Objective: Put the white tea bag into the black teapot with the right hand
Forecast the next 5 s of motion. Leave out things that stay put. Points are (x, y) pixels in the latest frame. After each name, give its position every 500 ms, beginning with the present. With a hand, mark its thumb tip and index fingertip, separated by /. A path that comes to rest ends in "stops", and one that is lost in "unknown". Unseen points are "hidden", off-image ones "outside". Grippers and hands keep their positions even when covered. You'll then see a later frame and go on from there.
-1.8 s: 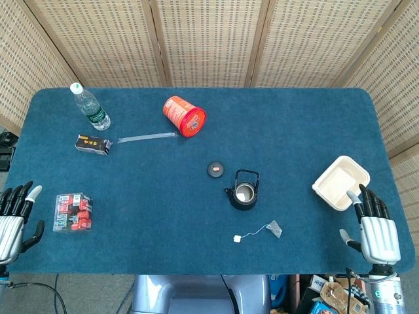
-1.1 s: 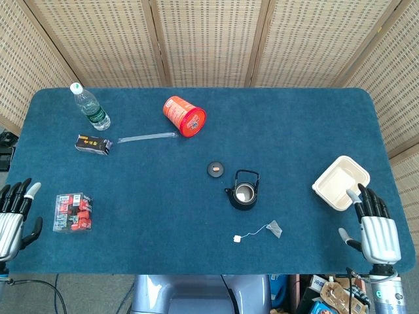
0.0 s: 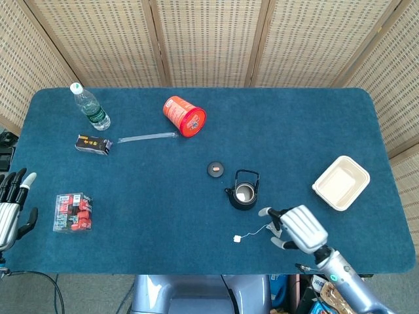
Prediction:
right robot hand: (272, 239)/(259, 214) (261, 241)/(249, 221) (251, 243)/(240, 228) (245, 244)/(235, 232) (244, 244)/(236, 233) (244, 244)/(237, 234) (243, 244)/(236, 234) stops

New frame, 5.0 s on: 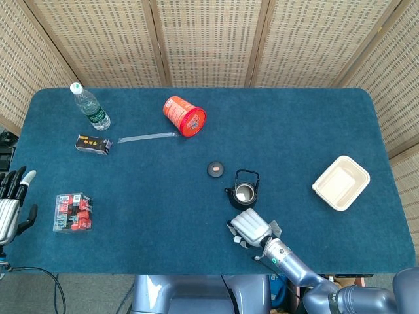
white tea bag: (274, 229) (274, 229) (274, 229) (274, 229) (274, 229) (263, 224) (246, 215) (239, 206) (247, 198) (247, 187) (244, 190)
right robot hand: (240, 243)/(235, 235) (240, 241)/(234, 234) (234, 235)/(232, 234) (234, 235)/(233, 234) (235, 228)/(234, 227) (241, 213)/(239, 211) (246, 199)/(244, 196) (250, 187)/(248, 185) (255, 177)/(253, 175) (258, 175)/(256, 173) (247, 192)/(245, 190)

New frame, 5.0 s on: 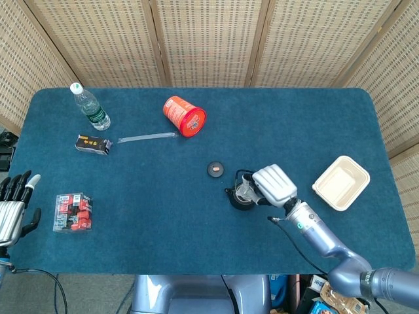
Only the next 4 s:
left robot hand: (38, 209)/(39, 175) (35, 208)/(35, 174) (31, 207)/(31, 172) stops
right robot hand: (247, 192)/(245, 190) (243, 205)/(241, 203) (241, 215)/(236, 209) (246, 213)/(237, 203) (255, 206)/(247, 196) (255, 204)/(247, 194) (251, 206)/(244, 196) (252, 205)/(244, 195) (257, 199)/(249, 188)

